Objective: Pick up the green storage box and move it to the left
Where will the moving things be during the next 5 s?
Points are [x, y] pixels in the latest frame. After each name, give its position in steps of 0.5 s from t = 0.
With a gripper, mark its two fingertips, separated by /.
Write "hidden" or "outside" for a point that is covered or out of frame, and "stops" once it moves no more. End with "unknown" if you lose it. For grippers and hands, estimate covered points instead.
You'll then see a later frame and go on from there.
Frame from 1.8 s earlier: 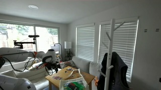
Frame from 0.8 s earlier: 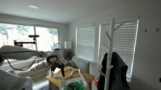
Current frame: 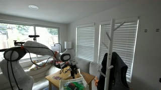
green storage box: [75, 87] [75, 87] [75, 87] [75, 87] [75, 87] [75, 87] [75, 87] [75, 87] [75, 87] [75, 87] [75, 82]
gripper: [74, 78]/[76, 74] [74, 78]/[76, 74] [74, 80]/[77, 76] [77, 82]/[79, 78] [76, 84]/[78, 81] [77, 85]/[80, 82] [77, 86]/[79, 83] [77, 86]/[79, 84] [76, 87]/[78, 85] [76, 87]/[76, 86] [77, 82]/[77, 81]

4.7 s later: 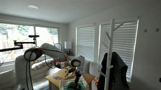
green storage box: [74, 87] [76, 79] [71, 74] [66, 70] [64, 71] [62, 72] [59, 73] [58, 73] [58, 73] [58, 73] [58, 75]
gripper: [76, 86]/[76, 86] [77, 78]/[77, 78] [74, 70]/[73, 69] [65, 68]/[65, 68] [64, 69]/[64, 69] [63, 69]/[62, 69] [59, 71]/[59, 71] stops

